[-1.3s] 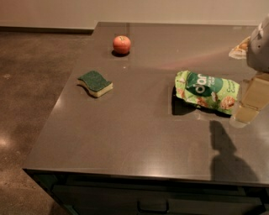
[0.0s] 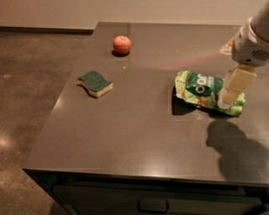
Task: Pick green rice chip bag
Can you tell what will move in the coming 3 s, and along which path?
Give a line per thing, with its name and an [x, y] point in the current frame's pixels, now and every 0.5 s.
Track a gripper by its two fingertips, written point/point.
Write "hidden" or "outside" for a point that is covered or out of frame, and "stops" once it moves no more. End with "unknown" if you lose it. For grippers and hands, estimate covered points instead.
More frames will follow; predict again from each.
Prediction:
green rice chip bag: [209, 93] [209, 93] [209, 93] [209, 92] [209, 92] [207, 83] [203, 70]
robot gripper: [223, 106]/[221, 51] [221, 108]/[218, 57] [219, 106]/[216, 64] [217, 103]/[215, 70] [214, 100]/[214, 77] [212, 88]/[213, 73] [210, 75]/[211, 59]

